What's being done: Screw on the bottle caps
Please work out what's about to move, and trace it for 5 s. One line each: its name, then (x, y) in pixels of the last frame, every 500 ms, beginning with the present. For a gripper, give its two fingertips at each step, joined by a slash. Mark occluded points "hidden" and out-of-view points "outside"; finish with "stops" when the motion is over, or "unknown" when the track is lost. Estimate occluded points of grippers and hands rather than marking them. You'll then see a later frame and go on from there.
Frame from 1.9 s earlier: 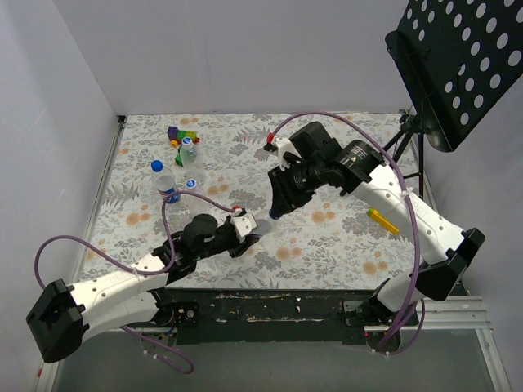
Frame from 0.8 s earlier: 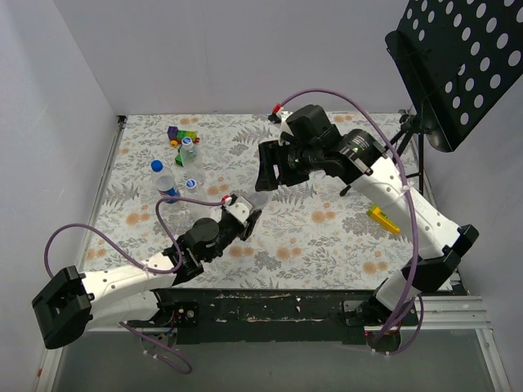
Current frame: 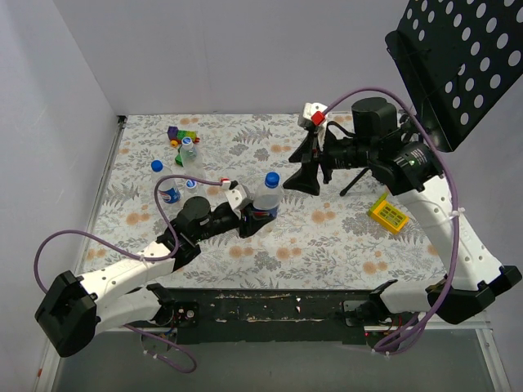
clear plastic bottle with blue label: (265, 204) (269, 213) (270, 217) (262, 207) (254, 197) (249, 183) (248, 176) (244, 172) stops
blue bottle cap: (272, 179) (276, 186) (278, 189) (271, 181) (264, 173) (279, 175) (302, 193) stops
robot's left gripper: (268, 208)/(273, 217) (274, 218)/(277, 227) (274, 218)/(277, 228) (264, 207)/(269, 215) (245, 201)/(253, 207) (258, 196)/(264, 204) (245, 190)/(252, 196) (238, 182)/(246, 187) stops
robot's right gripper: (283, 183)/(288, 159) (279, 192)/(277, 169) (277, 194)/(275, 181) (268, 186)/(270, 177) (263, 176)/(270, 172) (286, 171)/(303, 151) (307, 195)/(325, 184) (305, 200)/(320, 192) (299, 193)/(311, 188) (300, 197)/(309, 193) (301, 197)/(309, 193)

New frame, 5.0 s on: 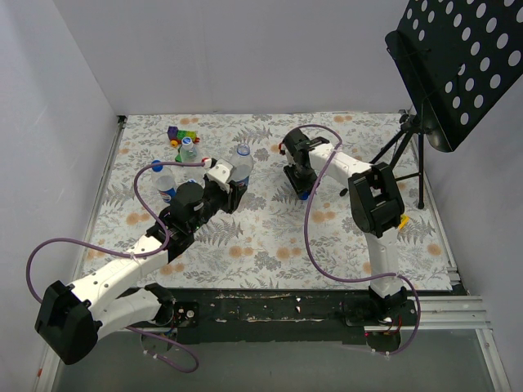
clear plastic bottle with blue label: (241, 170) (248, 185) (255, 199) (260, 214) (258, 224) (255, 230) (252, 238) (251, 243) (247, 245) (244, 240) (246, 227)
blue bottle cap: (305, 195) (302, 192) (299, 190) (295, 190) (288, 201) (281, 207) (276, 214) (275, 221) (274, 225) (269, 222) (266, 210)
robot's left gripper: (237, 181)/(245, 186) (237, 181)/(245, 186) (249, 191)/(256, 198) (259, 219)/(261, 229) (257, 227)/(259, 237) (255, 232)/(256, 241) (250, 241)/(251, 250) (248, 248)/(248, 258) (246, 247)/(244, 257) (243, 242)/(242, 252) (241, 228)/(243, 238)
robot's right gripper: (301, 197)/(309, 193) (302, 198)/(308, 195) (300, 185)/(306, 181) (295, 194)/(298, 186) (288, 207)/(288, 197) (281, 212)/(281, 202) (276, 221)/(274, 211) (277, 228)/(274, 219) (274, 230)/(270, 220) (271, 228)/(267, 218) (263, 218)/(262, 208)

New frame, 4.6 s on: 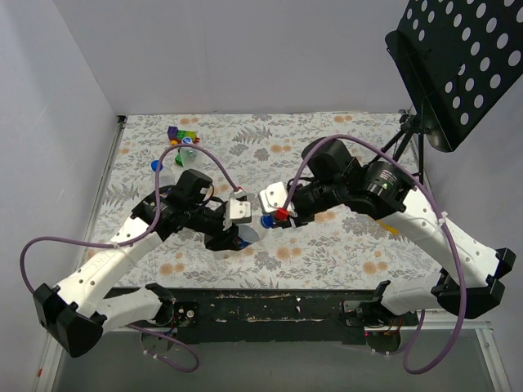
clear plastic bottle with blue label: (243, 238) (247, 223) (251, 209) (252, 196) (266, 213) (268, 221) (267, 218) (264, 208) (260, 199) (264, 204) (272, 223)
blue bottle cap: (267, 220) (265, 206) (263, 191) (258, 173) (265, 186) (267, 195) (266, 193) (264, 183) (261, 174) (267, 179) (275, 196)
robot's left gripper: (240, 238)/(241, 248) (243, 224)/(246, 233) (251, 208)/(256, 217) (253, 196)/(260, 203) (271, 214)/(274, 223) (275, 226)/(276, 235) (275, 225)/(276, 235) (265, 212)/(269, 220) (249, 206)/(256, 213) (268, 207)/(273, 215) (278, 228)/(278, 238)
robot's right gripper: (269, 226)/(265, 215) (262, 213)/(263, 204) (265, 197)/(272, 192) (263, 192)/(280, 176) (280, 186)/(282, 164) (272, 199)/(266, 179) (266, 200)/(261, 187) (256, 191)/(257, 182) (254, 178)/(261, 173) (278, 173)/(288, 153) (278, 204)/(273, 184)

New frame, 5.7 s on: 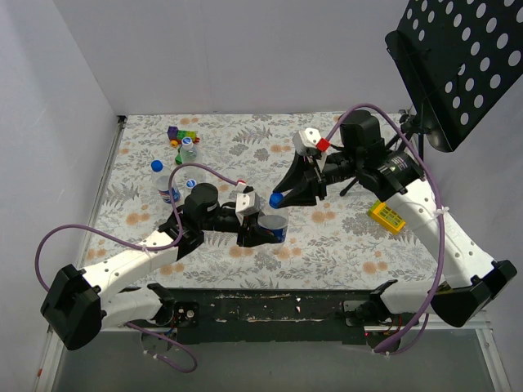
clear plastic bottle with blue label: (274, 226) (264, 207) (257, 202) (265, 223) (265, 230) (264, 229) (255, 222) (255, 218) (261, 216) (270, 233) (270, 235)
blue bottle cap: (276, 199) (267, 185) (264, 183) (272, 205) (272, 212) (272, 212) hidden hidden (276, 204) (281, 219) (279, 220)
robot's left gripper: (278, 230)/(278, 239) (262, 206)/(267, 214) (253, 197)/(259, 205) (267, 229)/(268, 238) (267, 232)/(267, 241) (267, 232)/(267, 241) (253, 211)/(257, 220) (239, 202)/(246, 210) (261, 212)/(265, 222) (271, 237)/(271, 246) (269, 239)/(269, 249)
robot's right gripper: (276, 203)/(272, 192) (263, 186)/(268, 178) (267, 189)/(283, 169) (284, 223)/(280, 194) (279, 226)/(270, 202) (272, 218)/(268, 207) (266, 200)/(268, 193) (265, 198)/(274, 196) (286, 213)/(294, 194) (284, 233)/(281, 212) (280, 231)/(277, 214)

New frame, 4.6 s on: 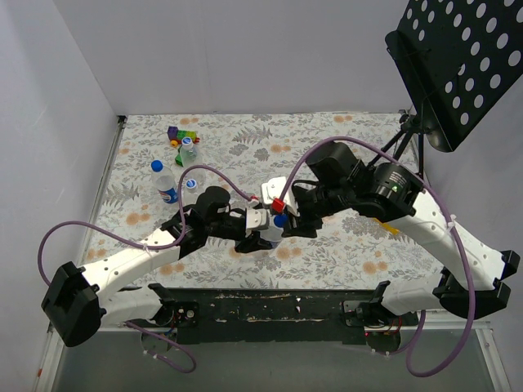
clear plastic bottle with blue label: (270, 234) (270, 235) (270, 235) (269, 229) (267, 221) (266, 213) (266, 216) (265, 212) (265, 212) (265, 211) (265, 207)
blue bottle cap: (280, 220) (279, 220) (278, 221) (275, 214) (271, 206) (268, 197) (267, 200) (265, 191) (265, 193) (264, 192) (269, 189)
robot's left gripper: (271, 237)/(271, 247) (269, 239)/(270, 248) (269, 238)/(269, 248) (260, 219)/(263, 228) (246, 199)/(253, 207) (267, 213)/(271, 222) (272, 220)/(274, 229) (268, 213)/(272, 222) (268, 213)/(271, 222) (268, 212)/(272, 222) (266, 206)/(271, 214)
robot's right gripper: (281, 234)/(278, 215) (281, 230)/(278, 212) (280, 228)/(277, 212) (273, 203)/(275, 201) (266, 195)/(280, 188) (278, 212)/(292, 178) (266, 219)/(271, 182) (265, 225)/(267, 188) (265, 218)/(271, 182) (259, 220)/(262, 185) (262, 217)/(268, 183)

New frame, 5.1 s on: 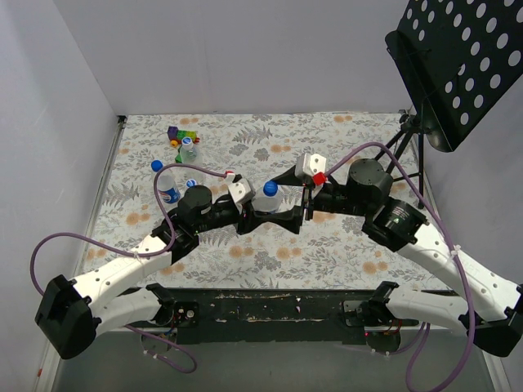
clear plastic bottle with blue label: (266, 206) (265, 209) (264, 213) (264, 215) (263, 216) (262, 204) (268, 201) (272, 209) (265, 217) (260, 224) (258, 227)
blue bottle cap: (270, 188) (269, 190) (268, 192) (267, 193) (266, 193) (270, 183) (277, 181) (278, 189) (274, 198) (271, 204) (270, 205)
robot's left gripper: (265, 206)/(270, 214) (257, 197)/(263, 204) (266, 213)/(268, 222) (268, 217)/(269, 227) (268, 218)/(269, 228) (259, 202)/(264, 210) (250, 186)/(272, 202) (267, 182)/(283, 207) (267, 192)/(271, 221) (272, 206)/(268, 230) (270, 206)/(270, 222)
robot's right gripper: (263, 216)/(269, 183) (273, 217)/(282, 187) (271, 193)/(274, 169) (266, 201)/(265, 184) (264, 197)/(263, 188) (265, 183)/(270, 176) (278, 175)/(285, 171) (274, 189)/(280, 182) (271, 199)/(275, 191) (267, 207)/(270, 198) (268, 201)/(271, 193)

